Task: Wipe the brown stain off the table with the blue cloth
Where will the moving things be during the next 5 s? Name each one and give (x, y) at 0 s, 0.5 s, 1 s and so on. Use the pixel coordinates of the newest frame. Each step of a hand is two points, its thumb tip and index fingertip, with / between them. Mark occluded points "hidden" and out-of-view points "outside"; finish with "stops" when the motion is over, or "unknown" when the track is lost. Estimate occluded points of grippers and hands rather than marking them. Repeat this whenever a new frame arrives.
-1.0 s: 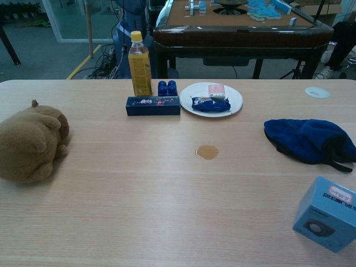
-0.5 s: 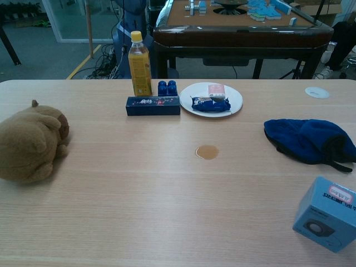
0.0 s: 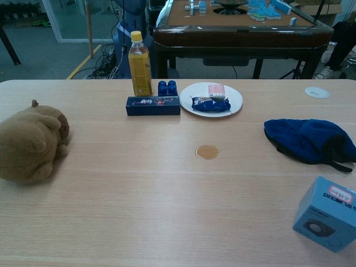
blue cloth with black trim: (311, 141) (311, 141) (311, 141) (309, 137) (286, 108) (240, 103) (217, 132) (230, 139) (237, 141) (227, 146) (247, 138)
five-fingered robot hand: outside (335, 126)/(321, 97) (323, 144)/(311, 117) (312, 135)/(306, 121) (285, 91)/(280, 78) (241, 82)/(234, 68) (211, 121)/(205, 107) (227, 128)/(221, 116) (234, 131)/(228, 118) (223, 136)/(216, 124) (243, 128)/(237, 116)

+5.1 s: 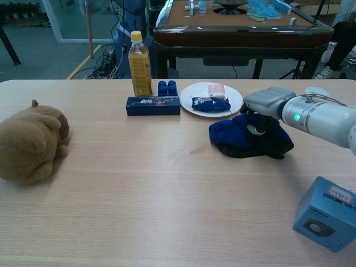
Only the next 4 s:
blue cloth with black trim: (251, 136) (224, 146) (196, 156) (220, 140) (225, 148) (222, 154) (262, 136) (294, 124) (294, 130)
five-fingered robot hand: (248, 126)/(241, 114) (217, 137)/(211, 125) (191, 145)/(183, 133) (215, 131)/(209, 119) (220, 138)/(212, 126) (218, 143)/(210, 131) (258, 125)/(251, 113) (299, 115)/(288, 90) (313, 122)/(295, 81)

